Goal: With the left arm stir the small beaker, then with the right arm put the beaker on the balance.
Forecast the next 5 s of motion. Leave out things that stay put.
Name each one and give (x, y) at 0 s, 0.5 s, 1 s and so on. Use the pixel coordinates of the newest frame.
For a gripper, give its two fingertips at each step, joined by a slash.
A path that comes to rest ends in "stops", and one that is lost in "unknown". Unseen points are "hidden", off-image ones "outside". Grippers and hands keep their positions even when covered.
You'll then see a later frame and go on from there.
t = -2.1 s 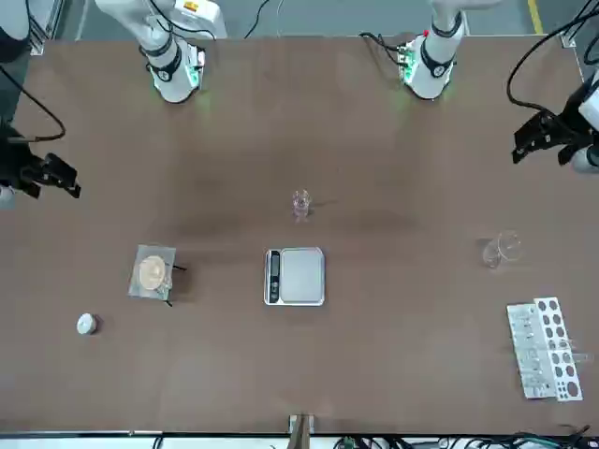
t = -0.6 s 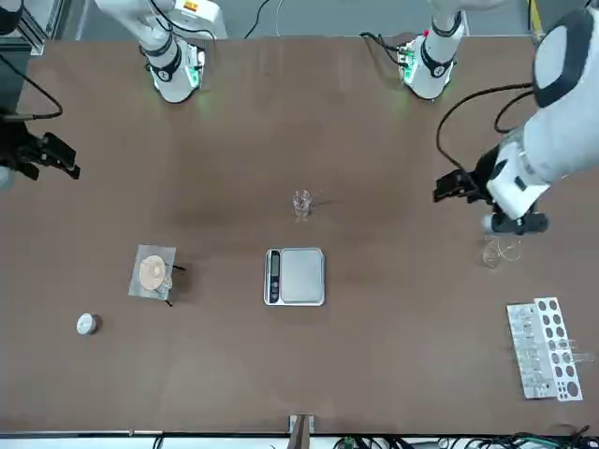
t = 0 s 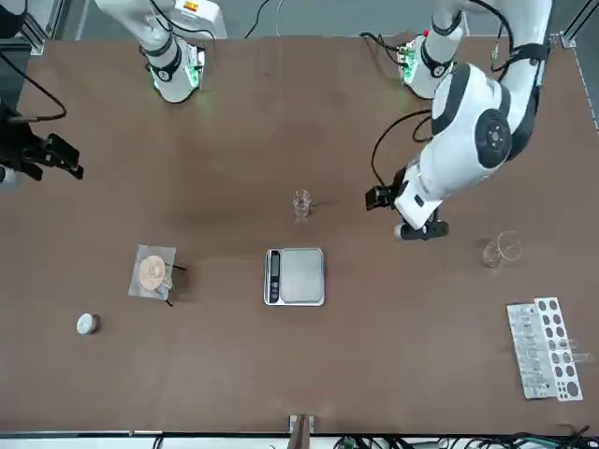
right gripper: (368, 210)/(367, 199) (342, 202)/(341, 193) (326, 198)/(325, 189) (314, 194)/(314, 185) (313, 194)/(312, 184) (312, 194)/(311, 184) (313, 195)/(312, 185) (312, 195)/(311, 186) (312, 196)/(311, 188) stops

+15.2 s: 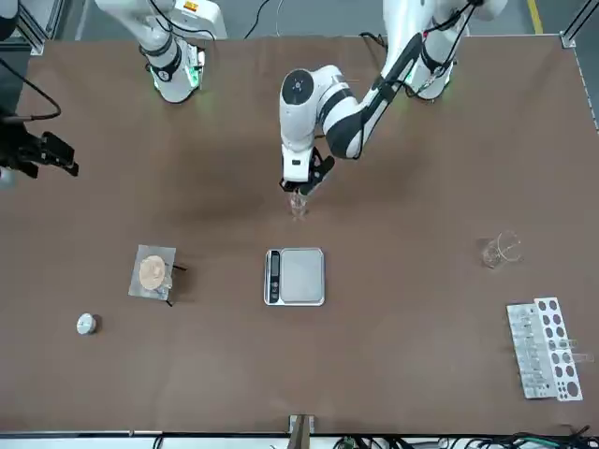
glass stirring rod: (296, 200) (296, 201) (296, 202) (297, 202) (297, 203) (296, 203) (297, 198) (315, 200) (358, 214) (444, 216) (518, 216)
right gripper: (295, 195)/(292, 194) (296, 195)/(293, 194) (296, 196)/(293, 195) (297, 197)/(294, 196) (297, 198)/(294, 197) (295, 198)/(293, 197) (297, 193)/(295, 192) (317, 195)/(314, 194) (360, 210)/(358, 208) (449, 211)/(446, 208) (525, 211)/(523, 207)

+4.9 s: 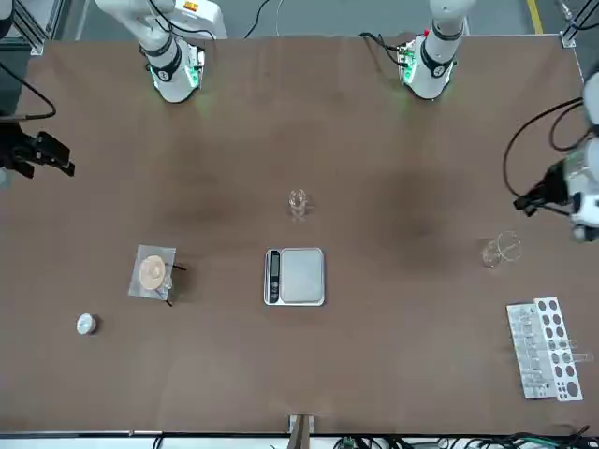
glass stirring rod: (513, 217) (539, 212) (533, 224) (534, 228) (524, 239) (515, 245) (511, 249) stops
left gripper: (73, 175)/(33, 177) (74, 175)/(34, 177) (77, 175)/(36, 178) (79, 175)/(37, 178) (79, 175)/(37, 178) (79, 175)/(37, 178) (79, 175)/(37, 178) (79, 175)/(37, 178) (79, 175)/(37, 178) (87, 175)/(45, 180) (124, 175)/(82, 182)
right gripper: (520, 211)/(518, 208) (546, 209)/(544, 205) (543, 221)/(540, 217) (545, 226)/(542, 222) (536, 237)/(533, 232) (528, 242)/(525, 238) (525, 245)/(523, 241) (525, 247)/(522, 241) (534, 244)/(531, 237) (557, 234)/(553, 227) (572, 227)/(568, 219)

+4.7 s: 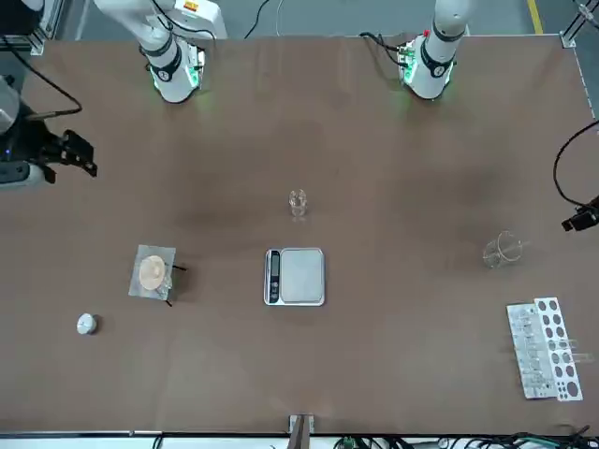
left gripper: (95, 176)/(53, 182) (142, 175)/(101, 182) (192, 163)/(155, 183) (205, 185)/(179, 227) (227, 206)/(209, 250) (244, 201)/(231, 244) (252, 193)/(241, 233) (259, 184)/(252, 222) (266, 187)/(258, 223) (272, 190)/(265, 224) (282, 182)/(275, 216)
right gripper: (566, 231)/(563, 224) (576, 224)/(571, 215) (541, 200)/(536, 191) (534, 164)/(531, 153) (533, 156)/(530, 147) (530, 163)/(526, 153) (534, 165)/(530, 156) (538, 167)/(534, 158) (540, 172)/(536, 162) (541, 176)/(537, 166) (541, 179)/(537, 169)

